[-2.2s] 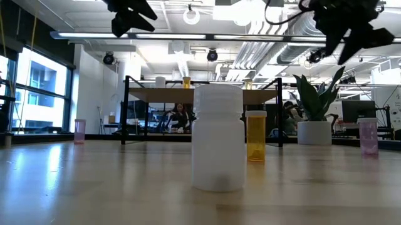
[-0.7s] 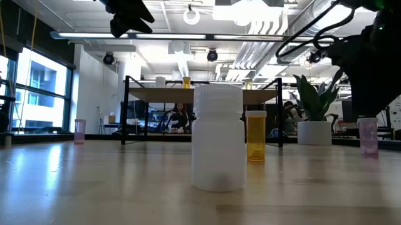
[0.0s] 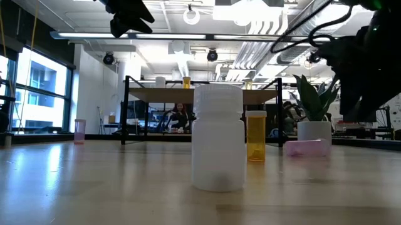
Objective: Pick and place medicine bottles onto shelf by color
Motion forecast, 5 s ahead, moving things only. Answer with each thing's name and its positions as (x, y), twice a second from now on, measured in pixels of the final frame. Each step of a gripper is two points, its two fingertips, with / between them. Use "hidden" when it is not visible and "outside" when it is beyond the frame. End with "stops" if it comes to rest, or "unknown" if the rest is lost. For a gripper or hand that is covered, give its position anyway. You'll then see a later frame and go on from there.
robot's left gripper: (152, 32)/(154, 23) (152, 35)/(154, 26) (151, 37)/(154, 26) (151, 38)/(154, 26) (151, 38)/(154, 26) (151, 38)/(154, 26) (151, 38)/(154, 26) (151, 32)/(152, 17) (152, 24)/(151, 5) (158, 19)/outside outside
robot's right gripper: (341, 116)/(356, 121) (384, 115)/outside outside outside outside outside outside outside (306, 55)/(313, 61) (236, 9)/(241, 15) outside

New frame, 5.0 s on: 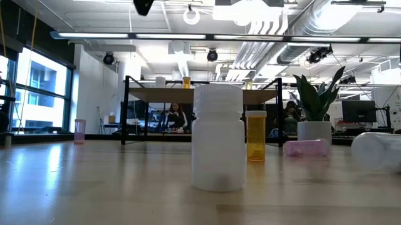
translucent white bottle: (383, 152) (376, 151) (370, 151) stops
robot's left gripper: outside outside outside outside outside outside outside (199, 21)/(201, 17) (201, 27)/(204, 24) (202, 26)/(204, 23) (202, 23)/(205, 20)
robot's right gripper: outside outside outside outside outside outside outside/(217, 7) outside outside/(201, 6) (199, 6)/(197, 14) (199, 9)/(197, 17)

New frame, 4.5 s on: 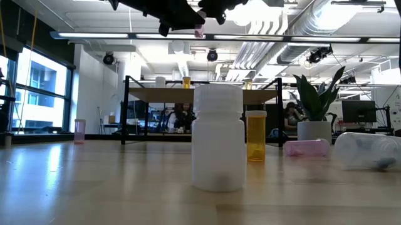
pink pill bottle: (200, 25) (200, 23) (200, 23) (200, 24) (205, 23) (217, 28) (222, 52) (216, 76) (217, 84) (219, 84) (221, 84)
robot's left gripper: (202, 26)/(204, 23) (202, 23)/(205, 20) (202, 23)/(204, 20) (200, 25)/(204, 21) (194, 31)/(200, 26) (187, 18)/(192, 15) (179, 16)/(185, 13) (175, 20)/(180, 18) (175, 21)/(180, 18) (174, 22)/(179, 20) (174, 24)/(179, 21)
robot's right gripper: (199, 6)/(197, 14) (199, 9)/(197, 17) (198, 11)/(197, 16) (198, 12)/(198, 18) (201, 20)/(201, 24) (220, 8)/(221, 12) (217, 47)/(220, 50) (211, 69)/(214, 72) (213, 80)/(215, 81) (214, 81)/(216, 83) (215, 82)/(218, 84)

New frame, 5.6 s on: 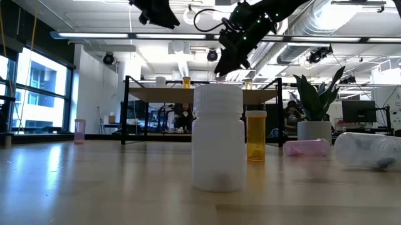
robot's left gripper: (172, 27)/(177, 24) (153, 15)/(158, 9) (138, 23)/(142, 12) (130, 20)/(130, 4) (125, 8)/outside (124, 5)/outside (125, 7)/outside (125, 8)/outside (125, 12)/outside stops
robot's right gripper: (215, 73)/(218, 76) (216, 54)/(220, 57) (216, 38)/(218, 45) (212, 25)/(214, 35) (226, 18)/(229, 31) (297, 41)/(296, 49) (363, 55)/(349, 69) (301, 31)/(289, 52) (268, 35)/(256, 60) (268, 68)/(257, 94) (271, 133)/(250, 144)

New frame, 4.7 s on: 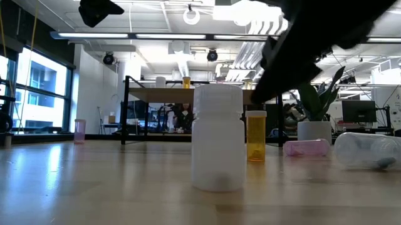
white medicine bottle: (218, 138) (218, 138) (205, 138) (195, 138) (188, 137) (180, 129) (161, 98) (146, 65) (147, 47) (150, 40) (153, 44)
robot's left gripper: (124, 12)/outside (124, 11)/outside (124, 11)/outside (124, 11)/outside (123, 13)/outside (123, 13)/outside (123, 10)/outside (118, 5)/outside (123, 23)/(113, 2) (136, 39)/(126, 18) (157, 45)/(149, 24)
robot's right gripper: (272, 83)/(255, 108) (258, 142)/(244, 149) (236, 156)/(227, 161) (197, 154)/(199, 161) (181, 150)/(188, 157) (181, 151)/(185, 157) (151, 94)/(161, 110) (131, 48)/(141, 66) (137, 30)/(145, 46) (147, 40)/(154, 53) (152, 46)/(158, 57)

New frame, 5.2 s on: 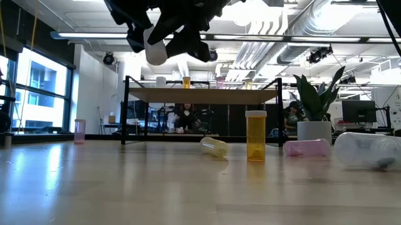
white medicine bottle: (155, 45) (154, 44) (153, 43) (151, 41) (149, 32) (149, 13) (148, 9) (149, 14) stops
robot's left gripper: (159, 50)/(152, 29) (157, 49)/(149, 26) (157, 46)/(147, 21) (155, 47)/(144, 19) (146, 46)/(130, 19) (133, 41)/(118, 16) (147, 25)/outside (164, 25)/outside (160, 28)/(149, 2) (160, 23)/(152, 4) (159, 19)/(153, 6)
robot's right gripper: (152, 45)/(158, 57) (151, 43)/(157, 55) (151, 42)/(157, 54) (149, 41)/(156, 53) (145, 31)/(152, 46) (147, 8)/(154, 24) (144, 8)/(151, 24) (146, 13)/(152, 28) stops

